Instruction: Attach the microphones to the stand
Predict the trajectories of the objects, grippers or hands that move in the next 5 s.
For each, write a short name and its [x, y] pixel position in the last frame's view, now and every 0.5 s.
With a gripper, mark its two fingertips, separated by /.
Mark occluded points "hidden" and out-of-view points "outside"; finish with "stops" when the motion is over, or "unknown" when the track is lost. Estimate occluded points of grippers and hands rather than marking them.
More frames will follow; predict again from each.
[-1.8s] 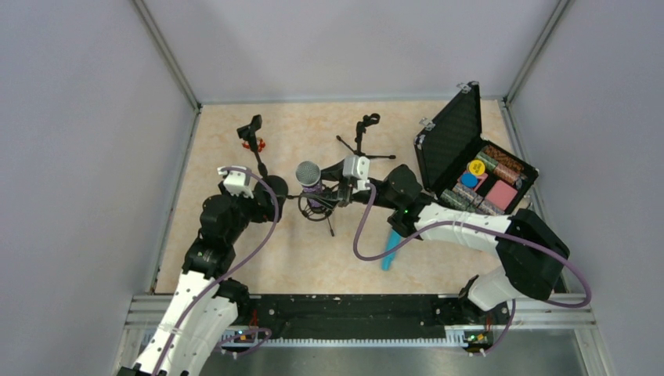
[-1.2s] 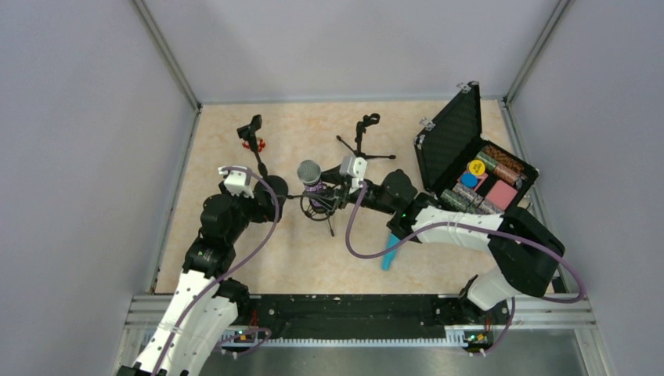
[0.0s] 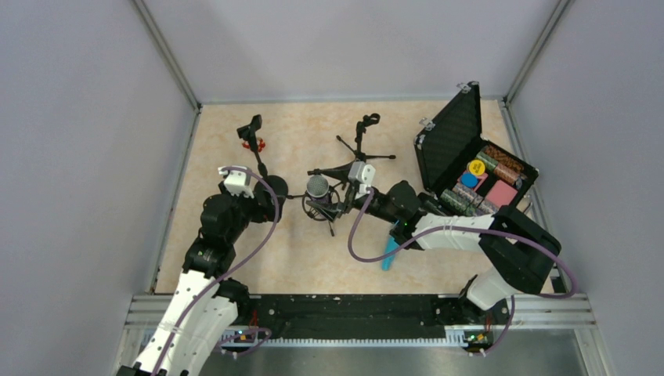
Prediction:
purple glitter microphone: [320, 193] [320, 193] [320, 193] [317, 193] [309, 193] [305, 192] [303, 192] [303, 192] [302, 192] [287, 185] [286, 183]
robot's left gripper: [255, 193]/[283, 196] [255, 193]/[283, 196] [254, 193]/[283, 196] [254, 193]/[283, 196] [254, 193]/[283, 196] [246, 194]/[276, 196] [244, 194]/[274, 196] [244, 194]/[274, 196] [244, 194]/[274, 196] [234, 193]/[265, 193] [233, 193]/[265, 193]
robot's right gripper: [306, 200]/[318, 172] [317, 205]/[330, 173] [331, 182]/[348, 165] [326, 186]/[342, 179] [319, 187]/[328, 184] [313, 188]/[321, 186] [320, 181]/[333, 181] [337, 194]/[348, 191] [323, 214]/[334, 206] [307, 206]/[318, 199] [311, 200]/[325, 189]

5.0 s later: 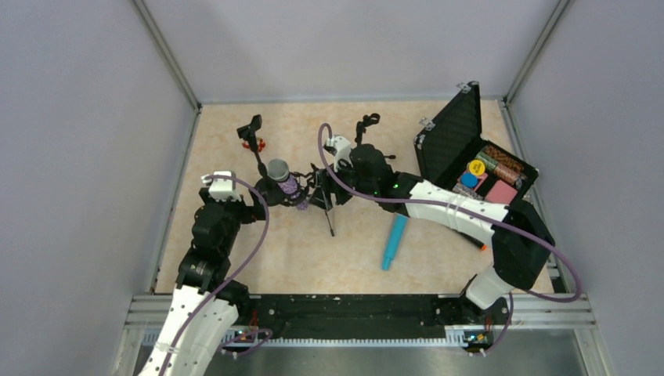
purple glitter microphone: [286, 183] [286, 183] [286, 183] [282, 184] [278, 187] [280, 180] [279, 150] [273, 112] [268, 81] stops
black tripod stand with ring mount: [312, 194] [312, 194] [312, 194] [310, 194] [307, 198] [308, 197] [306, 175] [300, 143] [295, 117] stops
robot's right gripper: [309, 201]/[324, 190] [327, 200]/[338, 180] [315, 193]/[319, 169] [308, 189]/[309, 170] [304, 184]/[305, 176] [309, 183]/[311, 174] [313, 160]/[316, 151] [310, 132]/[315, 123] [298, 97]/[304, 88] [295, 91]/[301, 85] [290, 90]/[297, 84]

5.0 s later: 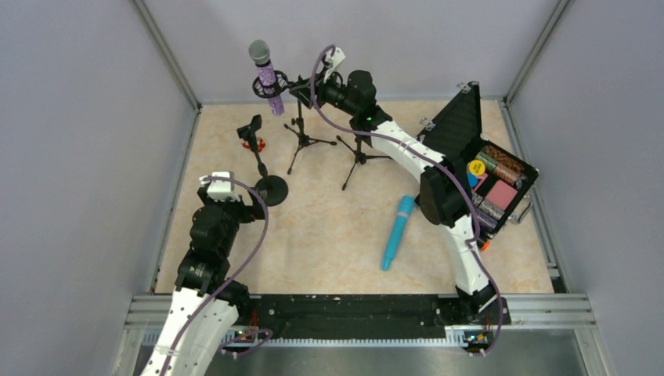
purple glitter microphone: [267, 76] [267, 78] [274, 99] [279, 114] stops
black tripod stand with ring mount: [294, 114] [294, 116] [300, 127] [304, 135] stops
robot's left gripper: [232, 191]/[264, 191] [232, 191]/[264, 191] [232, 191]/[264, 191] [232, 191]/[264, 191] [232, 191]/[264, 191] [233, 191]/[264, 191] [234, 191]/[265, 192] [230, 180]/[262, 180] [228, 129]/[263, 131] [236, 123]/[270, 128] [232, 123]/[266, 128]
robot's right gripper: [290, 89]/[297, 84] [291, 90]/[297, 84] [290, 95]/[297, 90] [289, 108]/[304, 95] [294, 117]/[312, 103] [316, 131]/[334, 118] [340, 165]/[361, 152] [367, 221]/[388, 213] [368, 224]/[389, 217] [368, 226]/[389, 218] [368, 229]/[390, 222]

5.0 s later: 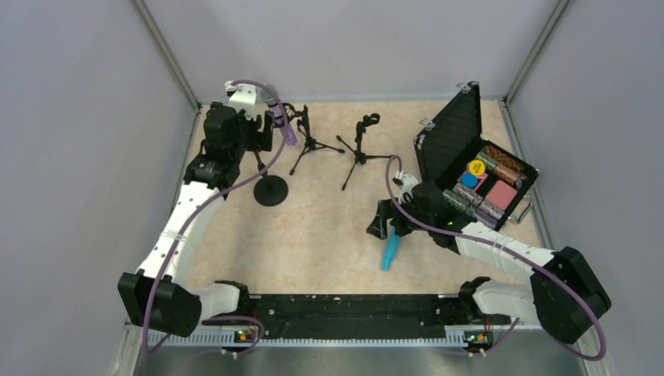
black round-base microphone stand: [262, 164] [264, 163] [264, 159] [280, 167] [304, 178] [330, 194] [333, 206] [334, 210] [334, 217] [334, 223] [334, 224]
robot's left gripper: [234, 124]/[267, 129] [250, 128]/[261, 130] [250, 133]/[263, 136] [264, 137]/[277, 143] [286, 144]/[297, 151] [319, 157]/[328, 168] [336, 170]/[344, 183] [340, 175]/[346, 189] [338, 188]/[344, 202] [335, 196]/[344, 216] [333, 192]/[344, 220]
robot's right gripper: [368, 229]/[390, 222] [367, 227]/[389, 220] [366, 226]/[388, 219] [364, 219]/[386, 212] [365, 217]/[387, 211] [370, 212]/[393, 208] stops

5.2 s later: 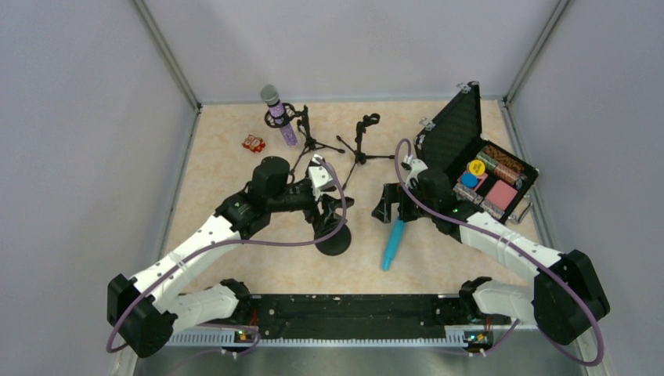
black microphone with orange end: hidden hidden [452, 220] [452, 220] [452, 220] [452, 220] [452, 220] [452, 220] [451, 221] [446, 226] [435, 231]
robot's left gripper: [336, 190]/[347, 219] [346, 168]/[356, 202] [342, 158]/[355, 192] [338, 155]/[353, 189] [336, 160]/[351, 194] [325, 168]/[340, 202] [307, 170]/[326, 203] [278, 169]/[305, 193] [274, 172]/[301, 194] stops
robot's right gripper: [373, 212]/[397, 208] [373, 212]/[397, 209] [374, 210]/[398, 208] [374, 209]/[398, 207] [375, 207]/[399, 205] [383, 170]/[408, 172] [406, 178]/[435, 180] [429, 200]/[459, 207] [430, 211]/[459, 219] [424, 217]/[451, 226] [415, 225]/[436, 230]

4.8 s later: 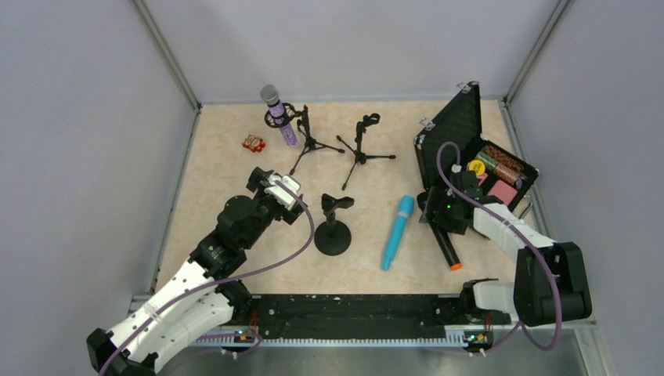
black microphone with orange end: [439, 231] [427, 233] [423, 234] [420, 222] [407, 198] [393, 181] [391, 166] [391, 162] [394, 163] [392, 165] [379, 163]
robot's left gripper: [273, 172]/[301, 193] [273, 173]/[301, 194] [273, 174]/[300, 195] [268, 173]/[297, 192] [267, 195]/[298, 201] [287, 196]/[309, 195] [331, 179]/[343, 186] [372, 197]/[384, 209] [395, 204]/[400, 213] [394, 209]/[397, 214] [381, 207]/[386, 212]
robot's right gripper: [421, 221]/[443, 229] [420, 229]/[427, 230] [417, 229]/[427, 231] [413, 216]/[422, 217] [400, 195]/[408, 194] [382, 180]/[386, 177] [386, 156]/[387, 154] [383, 158]/[384, 156] [387, 159]/[388, 158] [387, 160]/[388, 158] [378, 168]/[385, 161]

